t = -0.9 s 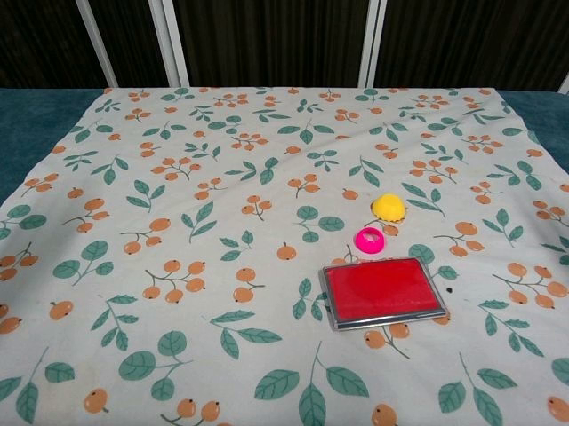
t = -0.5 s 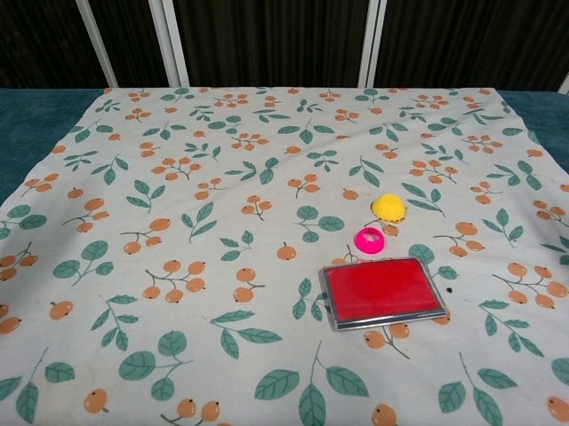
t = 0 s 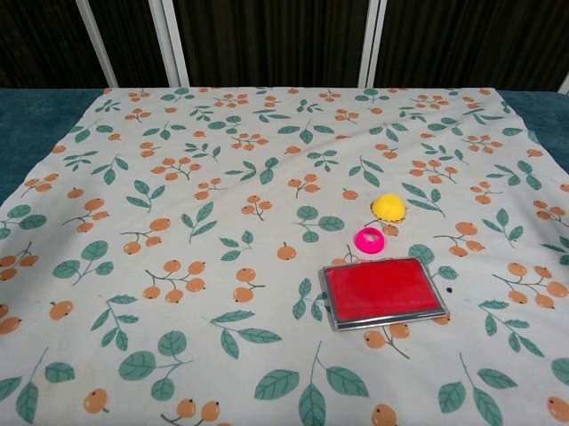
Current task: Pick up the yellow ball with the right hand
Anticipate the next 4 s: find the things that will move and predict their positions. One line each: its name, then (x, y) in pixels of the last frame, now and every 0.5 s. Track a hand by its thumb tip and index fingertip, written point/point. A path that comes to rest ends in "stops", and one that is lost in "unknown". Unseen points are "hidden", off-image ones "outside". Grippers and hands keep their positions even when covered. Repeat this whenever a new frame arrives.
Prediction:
right robot hand: outside outside (517, 209)/(485, 129) (467, 213)/(443, 152) (419, 222)/(402, 179) (403, 225)/(391, 189) (393, 224)/(385, 195) (389, 226)/(381, 199) (388, 208)/(381, 182)

